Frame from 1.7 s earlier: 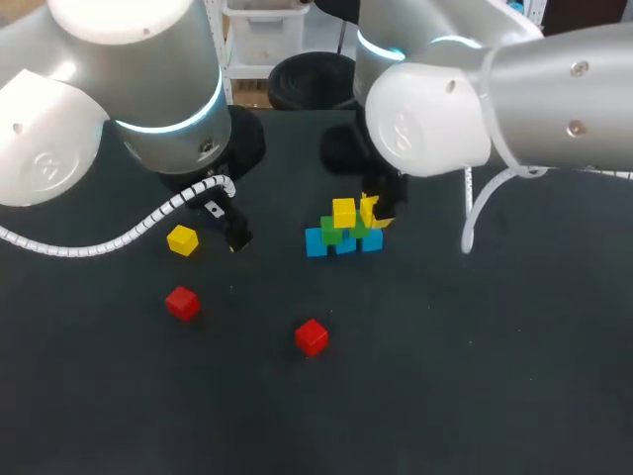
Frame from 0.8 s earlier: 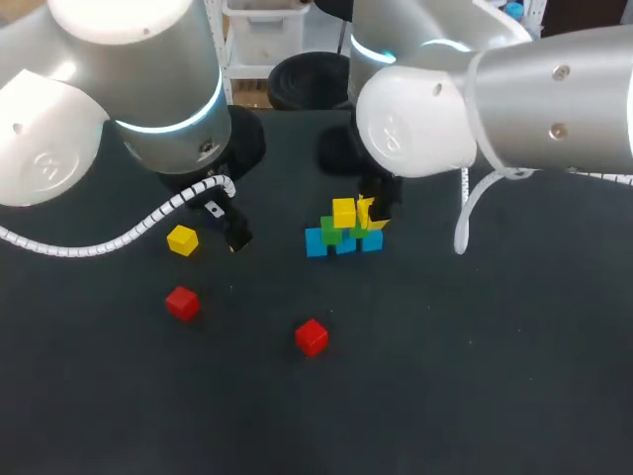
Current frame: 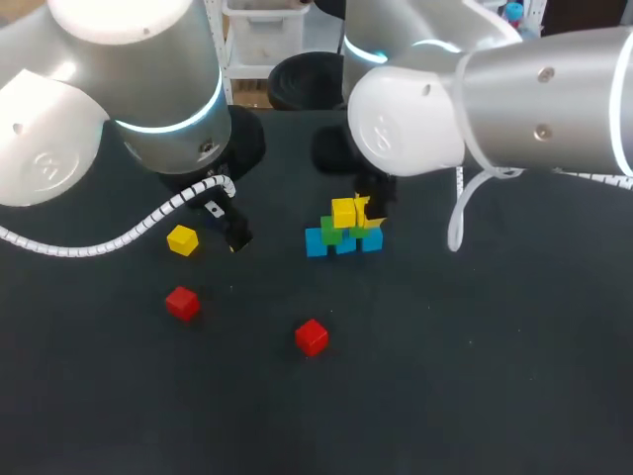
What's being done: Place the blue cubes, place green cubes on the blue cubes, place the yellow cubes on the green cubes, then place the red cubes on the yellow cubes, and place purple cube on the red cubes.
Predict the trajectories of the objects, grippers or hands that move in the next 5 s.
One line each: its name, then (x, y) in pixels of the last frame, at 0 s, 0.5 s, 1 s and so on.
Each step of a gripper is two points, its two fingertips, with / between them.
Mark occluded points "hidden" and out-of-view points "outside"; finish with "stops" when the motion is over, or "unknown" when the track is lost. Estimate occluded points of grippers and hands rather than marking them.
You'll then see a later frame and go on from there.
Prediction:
robot's left gripper: (191, 197)/(233, 242) (191, 197)/(233, 242) (191, 197)/(233, 242) (191, 197)/(233, 242) (191, 197)/(233, 242) (191, 197)/(233, 242) (191, 197)/(233, 242) (191, 197)/(233, 242) (191, 197)/(233, 242) (158, 184)/(205, 227) (175, 194)/(219, 231)
robot's right gripper: (370, 224)/(364, 210) (369, 223)/(363, 209) (368, 224)/(361, 208) (371, 233)/(354, 194) (390, 220)/(375, 178) (434, 227)/(425, 182) (433, 238)/(414, 196) (478, 214)/(472, 170) (529, 211)/(532, 167) stops

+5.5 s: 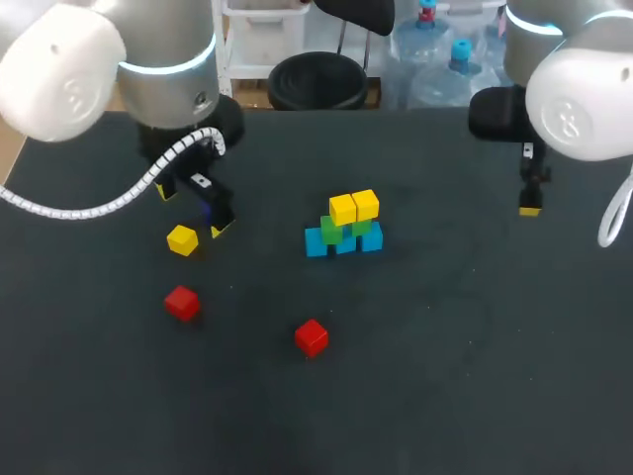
yellow cube: (182, 240) (182, 240) (182, 240) (182, 240) (182, 240) (189, 237) (206, 224) (222, 214) (226, 215) (228, 212) (267, 205)
robot's left gripper: (169, 195)/(214, 230) (137, 200)/(182, 222) (158, 222)/(199, 246) (162, 232)/(202, 253) (164, 231)/(202, 251) (175, 243)/(189, 251) (195, 213)/(206, 226) (219, 206)/(229, 221) (218, 207)/(228, 222) (219, 205)/(229, 220) (261, 199)/(265, 214)
robot's right gripper: (530, 212)/(532, 167) (530, 212)/(532, 167) (530, 212)/(532, 167) (530, 212)/(532, 167) (530, 212)/(532, 167) (530, 212)/(532, 167) (530, 212)/(532, 167) (530, 212)/(532, 167) (574, 180)/(585, 136) (598, 189)/(608, 145) (598, 189)/(608, 144)

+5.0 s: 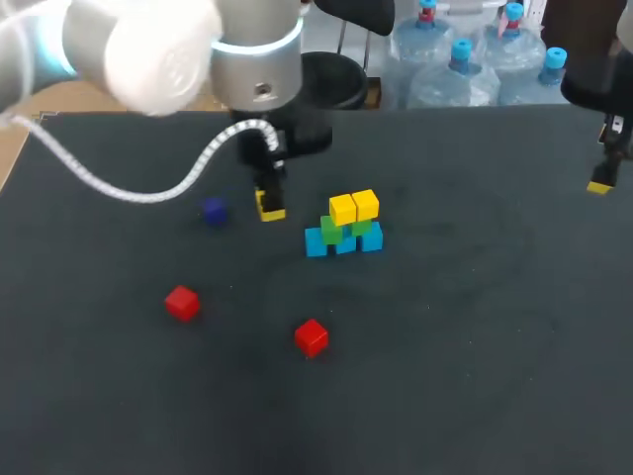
yellow cube: (270, 205) (289, 205) (309, 206) (320, 208) (324, 210) (326, 213) stops
robot's left gripper: (265, 199)/(269, 214) (298, 202)/(303, 216) (305, 200)/(309, 214) (317, 203)/(320, 216) (320, 204)/(323, 217) (322, 206)/(325, 219) (322, 209)/(326, 223) (323, 212)/(327, 225) (322, 213)/(326, 226) (322, 210)/(327, 230) (317, 197)/(329, 234)

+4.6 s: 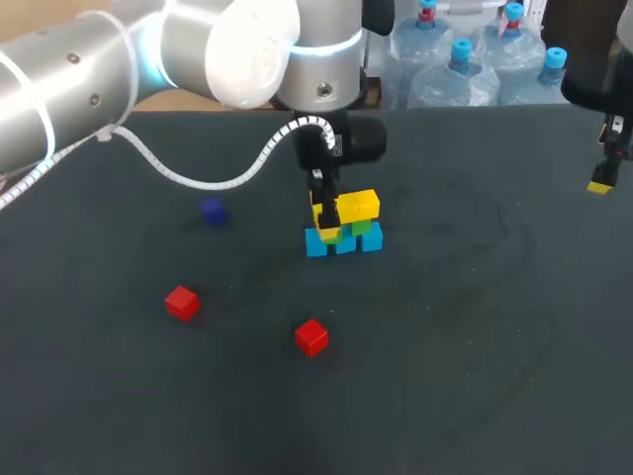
robot's left gripper: (320, 208)/(327, 233) (315, 195)/(327, 232) (289, 195)/(306, 233) (282, 195)/(299, 235) (236, 177)/(266, 221) (203, 230)/(242, 271) (200, 217)/(239, 259) (158, 278)/(205, 309) (168, 286)/(211, 317) (169, 288)/(211, 319) (169, 297)/(213, 326)

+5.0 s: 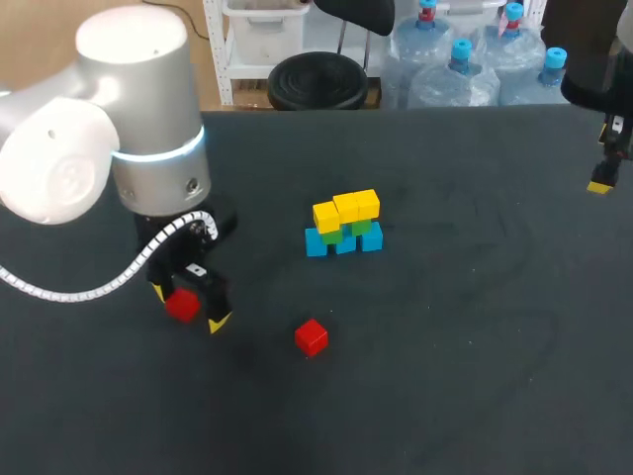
red cube: (183, 305) (185, 308) (188, 310) (194, 313) (196, 310) (204, 297) (231, 235) (249, 208) (281, 191) (307, 186) (318, 188)
robot's left gripper: (169, 297)/(213, 326) (166, 302)/(208, 331) (174, 304)/(200, 322) (176, 305)/(207, 325) (174, 304)/(213, 329) (192, 306)/(206, 317) (216, 220)/(224, 237) (240, 202)/(248, 219) (277, 174)/(281, 191) (313, 175)/(316, 191) (311, 176)/(315, 191)

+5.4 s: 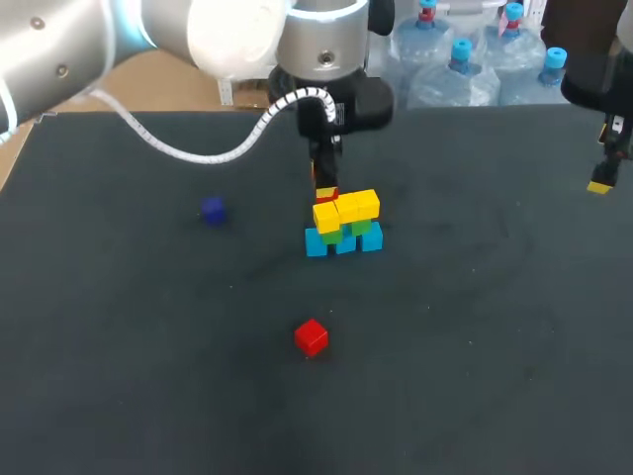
red cube: (325, 186) (335, 184) (333, 189) (334, 192) stops
robot's left gripper: (321, 176)/(324, 191) (332, 175)/(334, 189) (327, 182)/(331, 195) (329, 183)/(333, 196) (331, 185)/(335, 198) (333, 186)/(336, 199) (333, 186)/(337, 199) (333, 187)/(337, 200) (334, 188)/(338, 201) (330, 166)/(342, 204) (290, 154)/(312, 197)

